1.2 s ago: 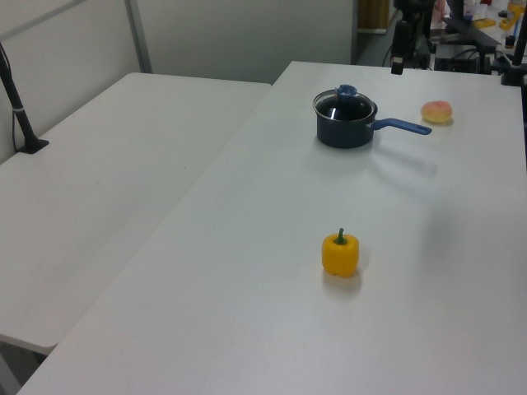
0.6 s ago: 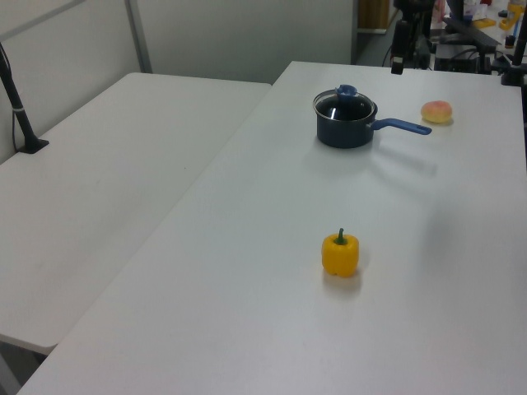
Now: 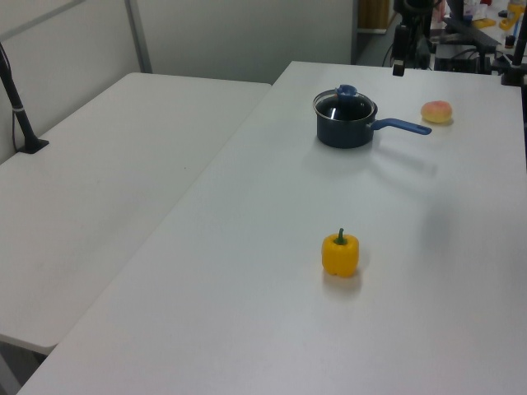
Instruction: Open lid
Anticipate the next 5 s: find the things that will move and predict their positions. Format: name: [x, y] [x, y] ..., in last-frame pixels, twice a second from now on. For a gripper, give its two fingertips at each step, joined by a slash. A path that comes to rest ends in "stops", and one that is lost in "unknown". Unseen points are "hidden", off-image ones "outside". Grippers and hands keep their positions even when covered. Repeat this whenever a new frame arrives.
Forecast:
glass lid with blue knob: [345, 105] [345, 105] [345, 105] [345, 105] [345, 105] [345, 105] [346, 104] [351, 95] [360, 84] [396, 81] [428, 117]
gripper: [408, 60]/[397, 76] [400, 48]/[383, 62] [382, 46]/[362, 58] [363, 61]/[342, 69] [357, 79]/[337, 88] [357, 85]/[336, 96] [353, 91]/[339, 98] [353, 90]/[339, 97] [366, 70]/[352, 77] [401, 64]/[390, 70] [423, 106]/[419, 114]

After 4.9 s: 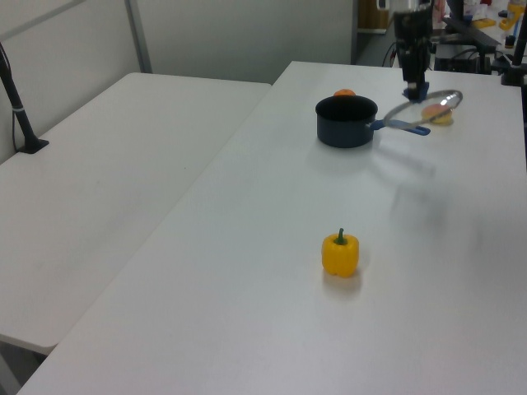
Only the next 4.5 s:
glass lid with blue knob: [422, 107] [445, 151] [447, 186] [419, 195] [417, 197] stops
gripper: [419, 94]/[414, 102] [437, 139]/[439, 149] [438, 171]/[442, 183] [415, 178]/[416, 191] [416, 180]/[415, 193] [417, 177]/[416, 194] [415, 143]/[412, 161] [419, 77]/[411, 91] [422, 61]/[406, 72] [408, 46]/[397, 57]

